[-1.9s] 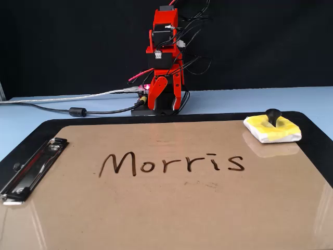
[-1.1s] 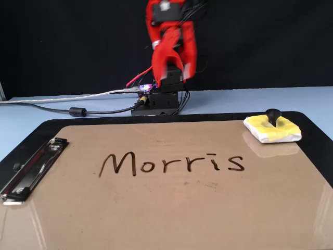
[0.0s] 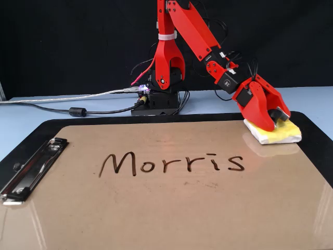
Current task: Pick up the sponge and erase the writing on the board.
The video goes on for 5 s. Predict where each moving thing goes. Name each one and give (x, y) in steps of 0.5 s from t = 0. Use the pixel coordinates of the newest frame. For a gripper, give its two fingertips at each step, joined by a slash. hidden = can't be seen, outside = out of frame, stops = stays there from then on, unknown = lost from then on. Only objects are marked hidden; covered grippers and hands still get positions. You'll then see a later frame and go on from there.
yellow and white sponge with black knob: (273, 129) (273, 128) (228, 97) (161, 93) (110, 128) (92, 154) (92, 167) (96, 176) (98, 164) (119, 142) (127, 147)
red robot gripper: (274, 129)/(288, 118) (281, 130)/(289, 121) (232, 100)/(242, 94) (153, 94)/(163, 94) (93, 128)/(102, 130) (71, 154)/(81, 157) (71, 166)/(81, 168) (75, 174)/(86, 177) (77, 164)/(87, 166) (102, 142)/(111, 144) (112, 148)/(123, 150)

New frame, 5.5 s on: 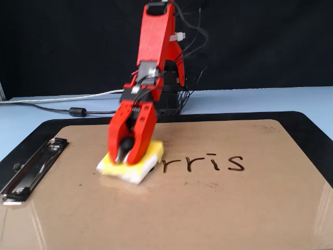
yellow and white sponge with black knob: (130, 161) (134, 166) (144, 158) (157, 144) (165, 151) (172, 158) (182, 151) (192, 144) (209, 147) (227, 152) (213, 137)
red robot gripper: (115, 162)/(127, 164) (120, 168)/(132, 169) (131, 161)/(143, 161) (148, 148)/(160, 148) (157, 154)/(169, 154) (166, 161)/(178, 160) (178, 155)/(190, 153) (189, 149)/(201, 146) (208, 151)/(220, 148) (228, 156)/(241, 152) (215, 142)/(225, 140)

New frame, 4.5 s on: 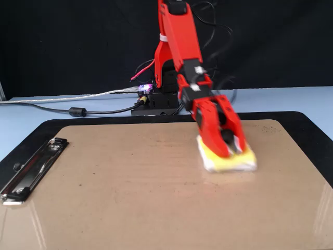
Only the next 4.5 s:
yellow and white sponge with black knob: (227, 152) (213, 137) (257, 167) (254, 141) (252, 115) (268, 122) (273, 125) stops
red robot gripper: (228, 156)/(241, 152) (215, 142)/(225, 140) (263, 169)/(275, 165) (261, 143)/(272, 138) (259, 117)/(270, 111) (276, 126)/(286, 119) (278, 121)/(293, 109) (251, 114)/(271, 102) (211, 112)/(232, 106) (170, 111)/(193, 109)

